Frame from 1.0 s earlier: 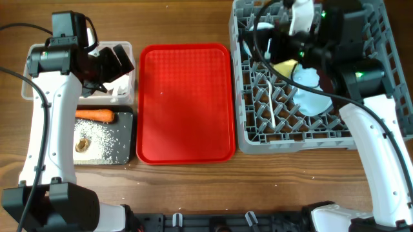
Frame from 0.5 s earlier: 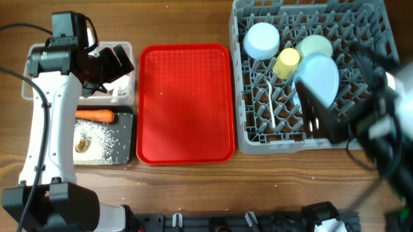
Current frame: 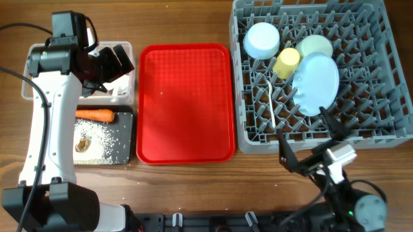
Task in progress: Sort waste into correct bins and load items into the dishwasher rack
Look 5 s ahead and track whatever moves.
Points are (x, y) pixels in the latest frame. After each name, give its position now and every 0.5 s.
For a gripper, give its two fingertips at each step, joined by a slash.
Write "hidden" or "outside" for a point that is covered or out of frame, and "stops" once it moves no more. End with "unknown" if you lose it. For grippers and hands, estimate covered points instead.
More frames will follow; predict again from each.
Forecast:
robot's left gripper: (100, 82)/(130, 65) (100, 82)/(130, 65) (100, 82)/(130, 65) (100, 82)/(130, 65) (86, 77)/(120, 60) (113, 108)/(142, 103) (123, 115)/(151, 118) (112, 124)/(142, 121) (113, 122)/(147, 124) (108, 122)/(142, 123) (108, 122)/(142, 123)
robot's right gripper: (278, 128)/(318, 107) (272, 126)/(306, 112) (273, 127)/(306, 116) stops

